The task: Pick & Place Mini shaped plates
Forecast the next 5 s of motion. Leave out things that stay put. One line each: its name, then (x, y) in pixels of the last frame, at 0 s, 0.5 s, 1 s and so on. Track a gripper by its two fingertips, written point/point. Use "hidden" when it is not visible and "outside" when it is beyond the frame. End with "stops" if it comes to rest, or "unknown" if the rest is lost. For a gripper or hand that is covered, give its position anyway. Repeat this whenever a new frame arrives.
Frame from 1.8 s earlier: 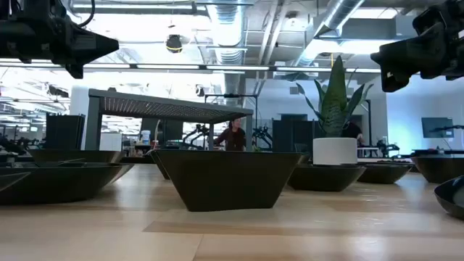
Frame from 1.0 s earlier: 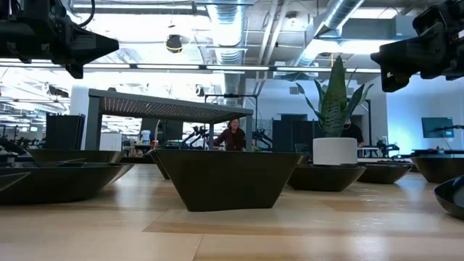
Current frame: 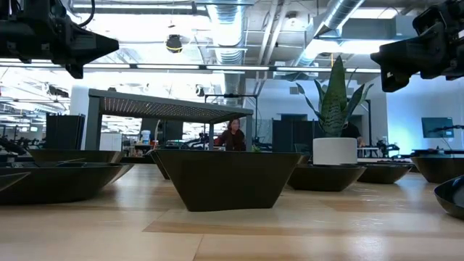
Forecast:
robot's left gripper: (118, 46)/(118, 45) (118, 46)/(118, 45) (118, 46)/(118, 45) (118, 46)/(118, 45) (118, 46)/(118, 45) (118, 46)/(118, 45) (118, 46)/(118, 45) (118, 46)/(118, 45) (118, 42)/(117, 40) (117, 33)/(116, 31) (116, 29)/(115, 27)
robot's right gripper: (376, 54)/(370, 58) (376, 54)/(370, 58) (376, 54)/(370, 58) (376, 54)/(370, 58) (376, 54)/(370, 58) (376, 54)/(370, 58) (376, 54)/(370, 58) (376, 54)/(370, 58) (376, 48)/(369, 53) outside outside

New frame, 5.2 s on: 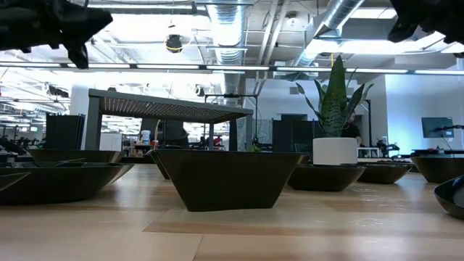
shallow black mini plate: (49, 166) (49, 166) (49, 166) (49, 166) (49, 166) (49, 166) (44, 167) (42, 167) (42, 167) (42, 142) (119, 63)
robot's left gripper: (111, 17)/(110, 14) outside outside (160, 18)/(152, 1) (52, 71)/(32, 40) (0, 167)/outside outside outside outside (11, 144)/(11, 144) (116, 49)/(116, 49)
robot's right gripper: outside outside (321, 8)/(320, 13) (267, 60)/(267, 64) (242, 74)/(243, 76) (234, 57)/(236, 60) (235, 60)/(236, 62) (236, 62)/(237, 65) (236, 63)/(237, 66) (236, 63)/(237, 65) (238, 68)/(239, 69)

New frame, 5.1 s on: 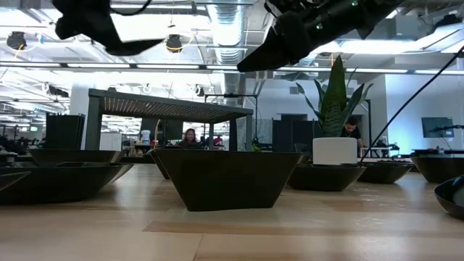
rounded black mini plate: hidden hidden hidden hidden hidden hidden hidden hidden hidden (123, 65) (128, 83)
robot's left gripper: (123, 53)/(123, 53) (111, 92)/(111, 92) (114, 95)/(117, 94) (130, 81)/(135, 78) (132, 33)/(132, 18) outside outside outside (124, 29)/(124, 29) (131, 57)/(131, 57) (131, 86)/(131, 86)
robot's right gripper: (238, 69)/(239, 70) (238, 76)/(241, 76) (239, 78)/(242, 78) (239, 78)/(242, 79) (239, 78)/(242, 78) (236, 73)/(240, 74) stops

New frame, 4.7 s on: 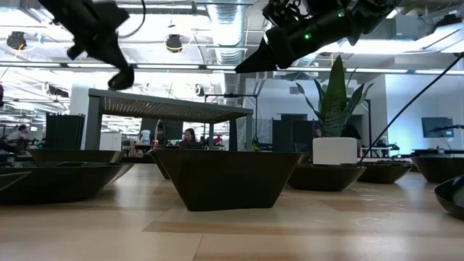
rounded black mini plate: (122, 79) (133, 86) (137, 78) (143, 84) (149, 94) hidden hidden hidden hidden hidden hidden
robot's left gripper: (128, 73)/(128, 73) (138, 77)/(138, 77) (142, 63)/(142, 63) (149, 86)/(149, 86) (150, 91)/(150, 91) (148, 96)/(148, 96) (144, 101)/(144, 101) (143, 102)/(145, 102) (150, 66)/(153, 64) outside (80, 66)/(67, 44)
robot's right gripper: (235, 70)/(239, 70) (235, 71)/(239, 70) (235, 70)/(239, 70) (235, 69)/(238, 68) (237, 74)/(240, 73) (240, 80)/(242, 78) stops

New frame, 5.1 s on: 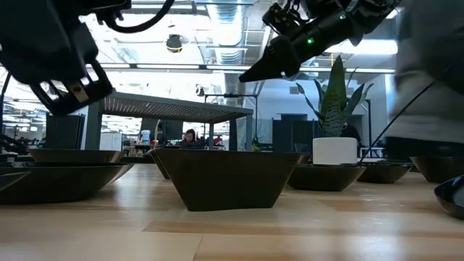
pointed black mini plate: (3, 181) (3, 181) (3, 181) (2, 180) (3, 179) (7, 178) (12, 177) (125, 28) (139, 31) (135, 68) (133, 91)
robot's left gripper: (74, 81)/(58, 60) outside (3, 156)/outside (10, 189)/outside outside outside outside (127, 33)/(127, 33) (141, 30)/(141, 30) (135, 74)/(135, 74) (131, 88)/(131, 88)

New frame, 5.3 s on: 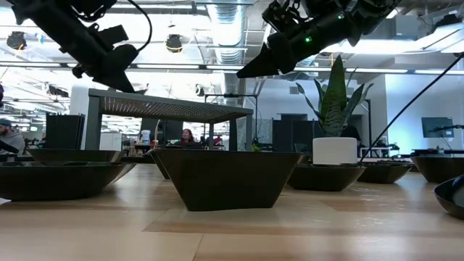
glossy black mini dish: (458, 197) (458, 197) (458, 197) (458, 197) (458, 197) (458, 197) (458, 197) (457, 197) (456, 196) (434, 176) (403, 154)
robot's left gripper: (133, 94)/(133, 94) (133, 93)/(137, 93) (159, 54)/(160, 49) (167, 53)/(167, 46) (167, 58)/(167, 50) (169, 55)/(169, 47) (169, 54)/(170, 46) (169, 54)/(170, 46) (171, 51)/(171, 43) (173, 47)/(174, 38) (181, 31)/(181, 21)
robot's right gripper: (237, 75)/(240, 74) (237, 75)/(240, 74) (243, 84)/(244, 83) (295, 96)/(281, 99) (442, 114)/(393, 135) outside/(425, 158) (447, 162)/(411, 170) (457, 160)/(429, 167) outside/(443, 213) (463, 196)/(460, 197) (314, 106)/(313, 107)

